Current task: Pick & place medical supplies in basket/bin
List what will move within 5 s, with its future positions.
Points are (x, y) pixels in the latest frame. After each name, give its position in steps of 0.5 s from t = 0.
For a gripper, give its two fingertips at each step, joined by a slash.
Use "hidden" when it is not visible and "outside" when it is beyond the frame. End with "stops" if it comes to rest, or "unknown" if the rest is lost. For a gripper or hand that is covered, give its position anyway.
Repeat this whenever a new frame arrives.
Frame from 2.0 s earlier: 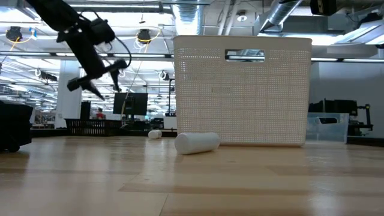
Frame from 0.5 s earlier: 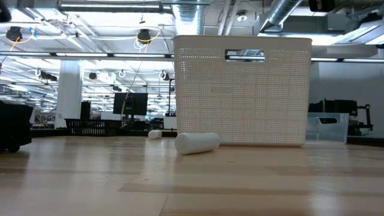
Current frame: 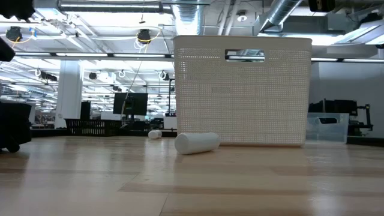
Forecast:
grey patterned cloth: hidden (15, 4) hidden (223, 26) (233, 53) hidden hidden hidden hidden hidden hidden
small white bottle: (155, 134) (155, 134) (155, 134) (155, 134) (155, 134) (155, 134) (155, 134) (155, 134) (155, 134) (154, 121) (153, 98)
robot's left gripper: outside outside outside (217, 13)/(217, 13) (218, 41)/(218, 41) (204, 24)/(208, 17) (137, 51)/(146, 46) (134, 106)/(144, 100) (144, 124)/(154, 119) (149, 135)/(160, 132) (149, 135)/(151, 135)

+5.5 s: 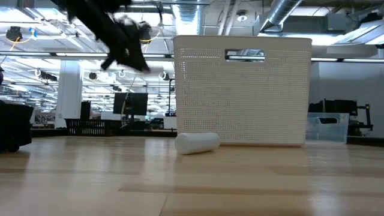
small white bottle: (152, 75) hidden hidden hidden hidden hidden hidden hidden hidden hidden (305, 26)
robot's left gripper: (147, 76)/(148, 75) (160, 5)/(160, 3) outside outside outside outside outside outside outside outside (154, 5)/outside
robot's right gripper: outside outside outside outside outside outside outside outside outside outside (282, 17)/(285, 20)

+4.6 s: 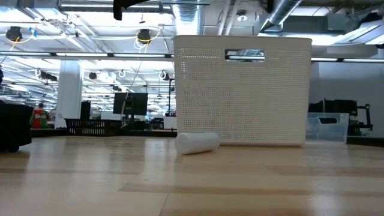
small white bottle: hidden (305, 26) hidden hidden (308, 127) (308, 127) hidden hidden hidden hidden hidden
robot's left gripper: outside (155, 6)/outside (155, 6)/outside (156, 4)/outside (156, 4)/outside (156, 4)/outside (156, 4)/outside (156, 4)/outside (155, 3)/outside outside outside
robot's right gripper: outside (293, 29)/(297, 31) (296, 80)/(301, 80) (297, 95)/(300, 96) (302, 118)/(304, 119) (302, 113)/(306, 116) (294, 106)/(302, 112) (277, 58)/(286, 66) outside outside outside

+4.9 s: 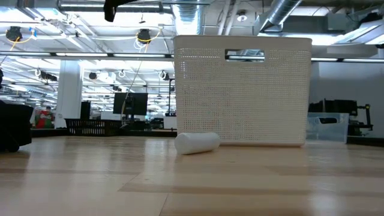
large white cylindrical bottle: (197, 143) (197, 143) (197, 143) (197, 143) (198, 143) (198, 143) (197, 142) (197, 142) (181, 112) (187, 68) (198, 21)
robot's left gripper: outside (139, 6)/outside stops
robot's right gripper: outside (240, 24)/(223, 26) (204, 68)/(188, 66) (196, 125)/(183, 118) (206, 135)/(192, 130) (202, 142)/(190, 137) (199, 141)/(189, 138) (196, 140)/(193, 139) (179, 113)/(178, 113) (157, 30)/(157, 31) outside

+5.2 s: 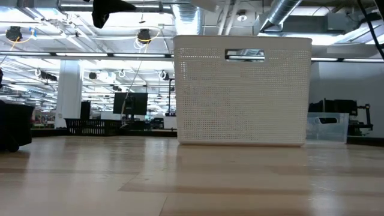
large white cylindrical bottle: (203, 2) (232, 17) hidden hidden (307, 101) (307, 112) (312, 120) hidden (303, 136) stops
robot's left gripper: (136, 9)/outside (136, 14)/(137, 1) (136, 15)/(138, 3) (136, 17)/(138, 6) (137, 15)/(140, 3) (140, 7)/outside stops
robot's right gripper: outside (245, 32)/(246, 32) (274, 54)/(274, 54) (298, 87)/(298, 87) (302, 99)/(302, 99) (304, 107)/(304, 107) (312, 117)/(314, 117) (307, 107)/(322, 106) (297, 75)/(311, 77) outside/(303, 11) outside

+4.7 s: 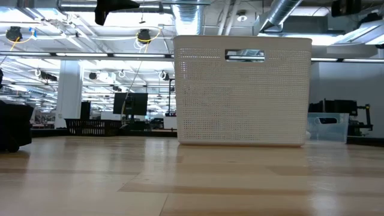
robot's left gripper: (140, 6)/outside (140, 7)/outside (140, 7)/outside (140, 4)/outside (141, 1)/outside outside stops
robot's right gripper: outside outside outside outside outside outside outside outside outside outside (284, 33)/(290, 33)

